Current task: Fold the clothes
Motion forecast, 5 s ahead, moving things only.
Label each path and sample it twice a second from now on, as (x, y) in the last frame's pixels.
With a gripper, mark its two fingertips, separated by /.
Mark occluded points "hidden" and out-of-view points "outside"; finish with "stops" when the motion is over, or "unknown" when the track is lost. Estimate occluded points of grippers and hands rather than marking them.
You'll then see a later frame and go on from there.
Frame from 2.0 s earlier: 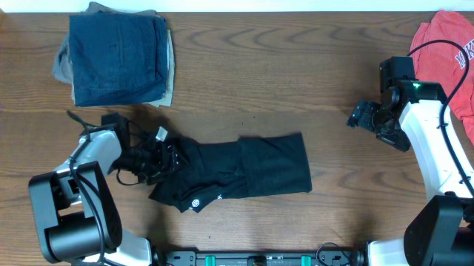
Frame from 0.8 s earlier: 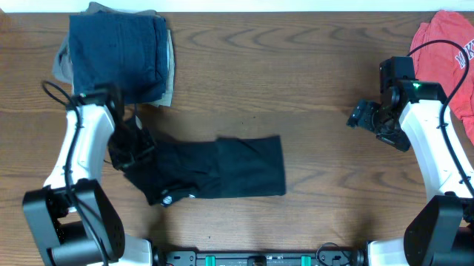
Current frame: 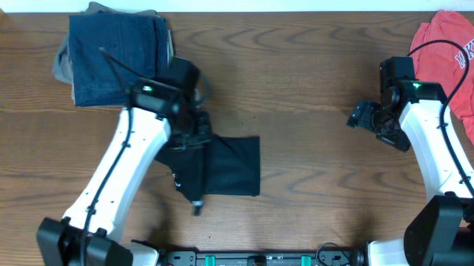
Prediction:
black garment with white logos: (211, 164) (220, 168) (226, 168) (229, 168) (231, 168) (230, 166) (230, 166) (231, 168) (233, 170) stops
robot's left gripper: (200, 143)/(201, 143) (230, 154)/(231, 154) (247, 161)/(250, 161) (251, 168)/(257, 168) (274, 169)/(277, 169) (229, 161)/(234, 161) (226, 161)/(231, 161) (263, 175)/(265, 175) (267, 193)/(268, 193) (272, 170)/(273, 171) (277, 160)/(278, 160)

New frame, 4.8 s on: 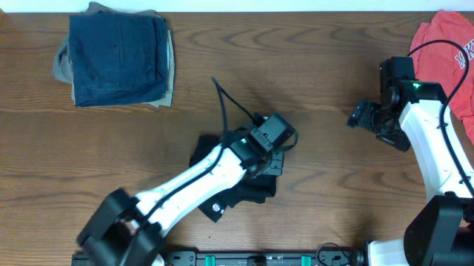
robot's left gripper: (270, 162)/(271, 162) (279, 163)/(281, 163) (290, 149)/(295, 150) (255, 141)/(260, 142) (258, 150)/(263, 151) (241, 144)/(266, 148) (227, 166)/(241, 168) (252, 187)/(253, 187) (248, 186)/(257, 187) (196, 207)/(234, 204) (199, 214)/(232, 206)

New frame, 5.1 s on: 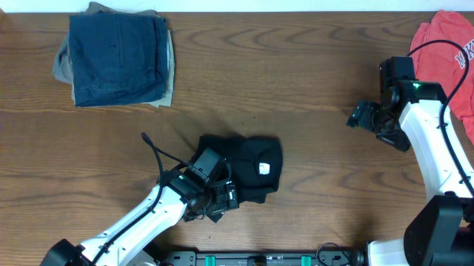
black garment with white logos: (237, 169) (237, 169) (238, 168) (242, 163) (245, 158) (246, 153) stops
robot's left gripper: (204, 211)/(237, 203) (213, 204)/(240, 198) (218, 198)/(243, 192) (222, 189)/(248, 185) (232, 176)/(256, 173) (228, 161)/(253, 157) (224, 159)/(249, 154) (233, 145)/(258, 144) (221, 137)/(247, 137) (208, 165)/(230, 157) (211, 178)/(231, 166)

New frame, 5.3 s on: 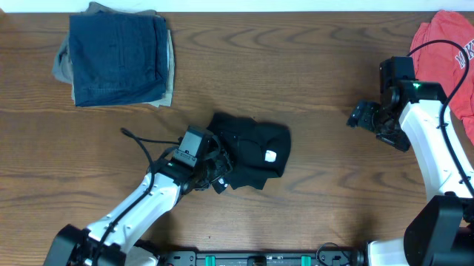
black garment with white logos: (245, 152) (245, 152) (245, 152) (246, 152) (250, 149) (251, 147) stops
robot's left gripper: (217, 173)/(235, 162) (218, 173)/(235, 162) (214, 177)/(232, 165) (220, 167)/(230, 161) (230, 160)/(232, 159) (231, 154)/(232, 153) (236, 140)/(237, 140) (237, 144)/(239, 144) (233, 153)/(238, 151) (228, 148)/(236, 145) (224, 143)/(228, 141)

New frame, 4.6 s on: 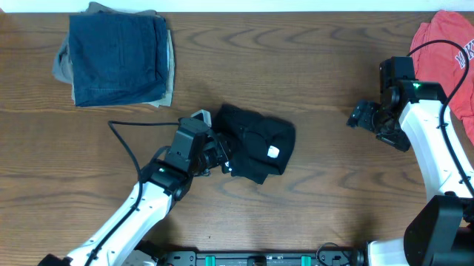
black garment with white logos: (253, 144) (253, 144) (253, 144) (248, 146) (244, 148) (240, 150) (240, 150) (240, 150) (240, 150) (242, 150) (241, 142)
robot's left gripper: (226, 145)/(234, 142) (228, 143)/(229, 143) (225, 133)/(226, 132) (219, 151)/(220, 151) (213, 169)/(214, 169) (218, 184)/(218, 184) (198, 178)/(213, 171) (162, 150)/(187, 139) (187, 143)/(208, 138) (201, 144)/(220, 141) (213, 141)/(214, 141)

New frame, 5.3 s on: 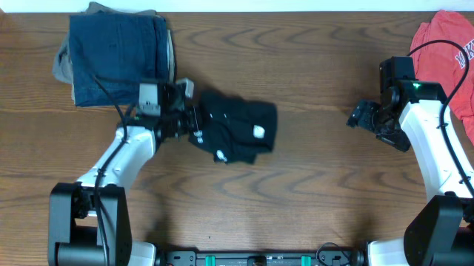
black garment with white logos: (234, 128) (199, 88) (175, 65) (162, 54) (149, 43) (135, 44) (125, 49) stops
robot's left gripper: (206, 118)/(207, 118) (177, 74)/(179, 74) (143, 46)/(145, 46) (138, 36)/(140, 36) (130, 33)/(132, 33) (101, 41)/(105, 40) (59, 61)/(93, 47) (75, 36)/(87, 32) (103, 70)/(117, 64) (82, 74)/(113, 60) (105, 136)/(141, 119)

